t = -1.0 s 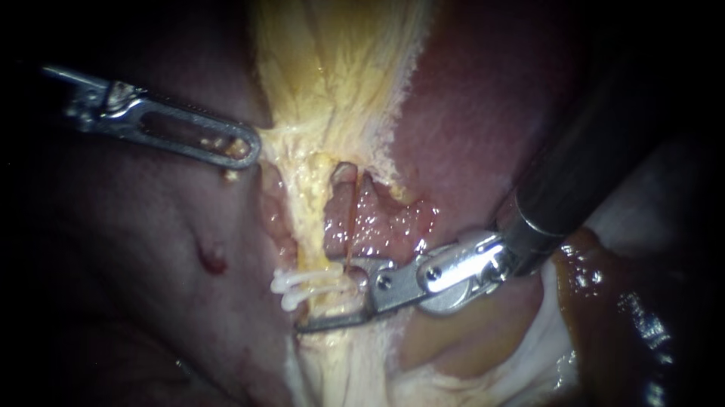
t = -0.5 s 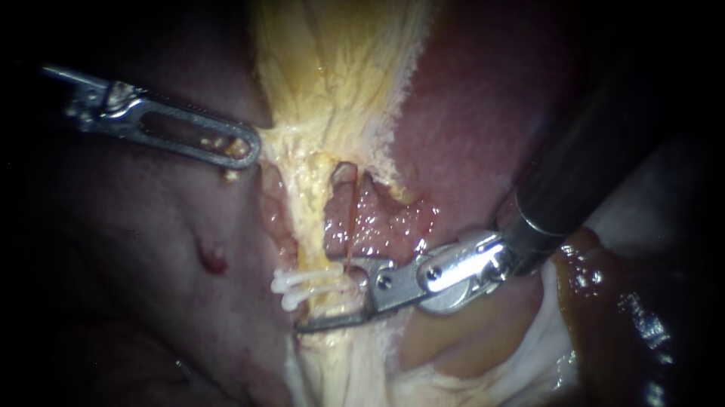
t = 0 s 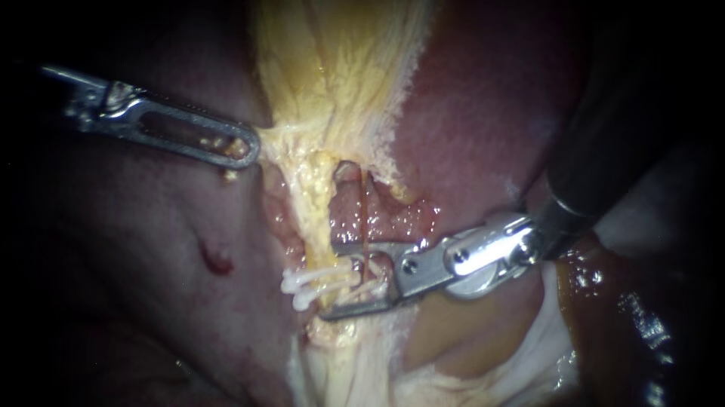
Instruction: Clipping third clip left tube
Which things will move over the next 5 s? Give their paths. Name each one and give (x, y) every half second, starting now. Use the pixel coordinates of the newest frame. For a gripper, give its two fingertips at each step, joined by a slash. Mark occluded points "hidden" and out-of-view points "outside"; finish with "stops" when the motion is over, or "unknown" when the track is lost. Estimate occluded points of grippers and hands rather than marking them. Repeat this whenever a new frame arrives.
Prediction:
white surgical clip: (360, 277) (397, 256) (404, 258) (404, 260) (382, 259) (360, 264) (340, 267) (321, 266) (306, 263) (303, 252) (300, 251)
right gripper: (328, 248)/(319, 314) (358, 227)/(355, 293) (367, 229)/(364, 297) (365, 230)/(362, 299) (344, 228)/(343, 298) (324, 234)/(322, 303) (304, 239)/(302, 305) (279, 243)/(283, 306) (260, 242)/(268, 303) (257, 230)/(266, 288) (253, 229)/(263, 286)

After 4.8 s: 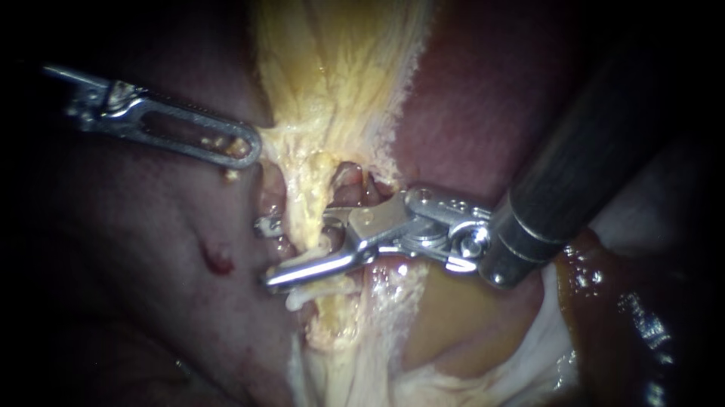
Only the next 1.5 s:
right gripper: (255, 225)/(265, 282) (249, 234)/(259, 293) (247, 239)/(258, 296) (253, 251)/(253, 271)

